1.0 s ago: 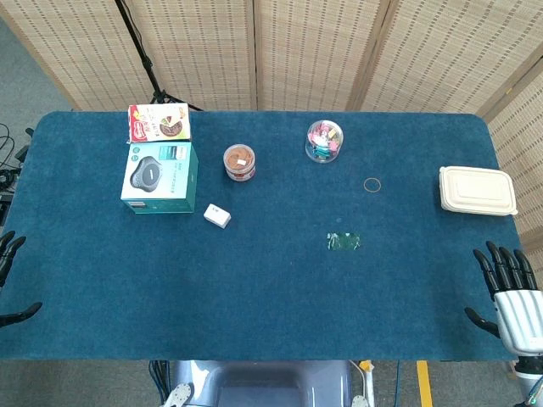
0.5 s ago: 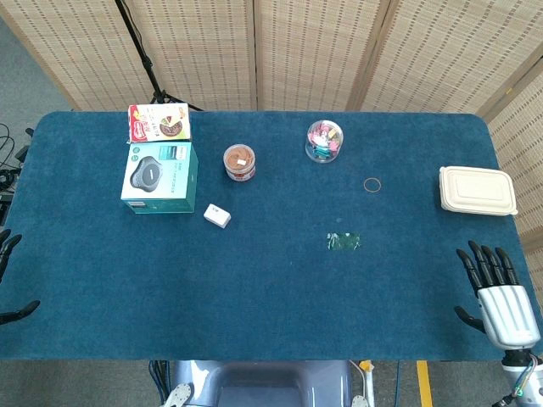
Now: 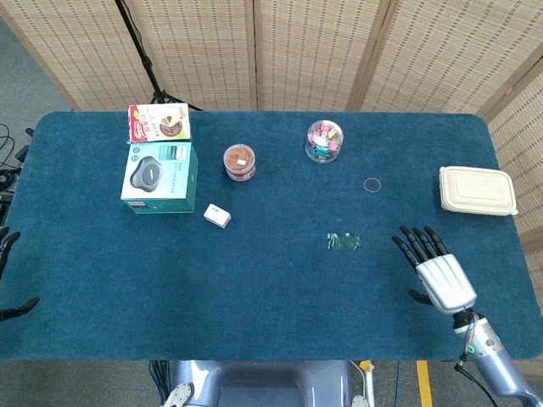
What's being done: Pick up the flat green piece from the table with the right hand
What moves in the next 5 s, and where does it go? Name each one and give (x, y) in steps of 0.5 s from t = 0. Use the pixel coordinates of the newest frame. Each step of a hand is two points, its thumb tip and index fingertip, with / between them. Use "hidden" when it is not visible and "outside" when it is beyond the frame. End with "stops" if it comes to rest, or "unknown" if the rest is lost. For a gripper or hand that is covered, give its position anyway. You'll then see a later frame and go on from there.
right robot hand: (410, 292)/(393, 237) (367, 269)/(345, 222) (359, 259)/(336, 215) (352, 254)/(330, 212) (350, 251)/(329, 211) (349, 247)/(330, 208) (348, 246)/(331, 212) (348, 243)/(335, 218) (348, 242)/(339, 220) stops

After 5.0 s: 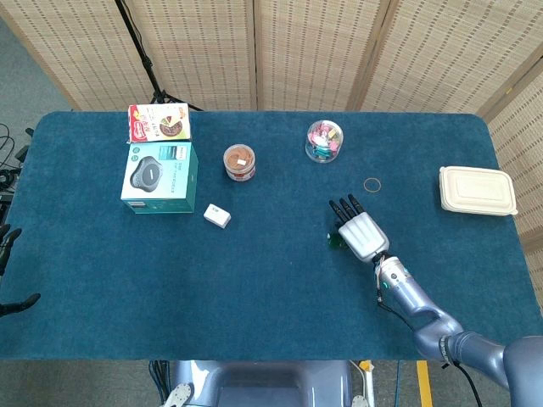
flat green tape piece: (341, 241) (341, 241) (341, 241) (340, 241) (340, 241) (339, 241) (339, 241) hidden (316, 242) (348, 239) (413, 240)
right robot hand: (344, 241)/(336, 224) (343, 240)/(336, 225) (342, 240)/(336, 226) (341, 239)/(336, 228) (339, 239)/(335, 230) (337, 238)/(335, 231) (333, 237)/(331, 231) (321, 236)/(317, 231) (312, 235)/(303, 227) (344, 228)/(322, 191) (414, 228)/(410, 174)

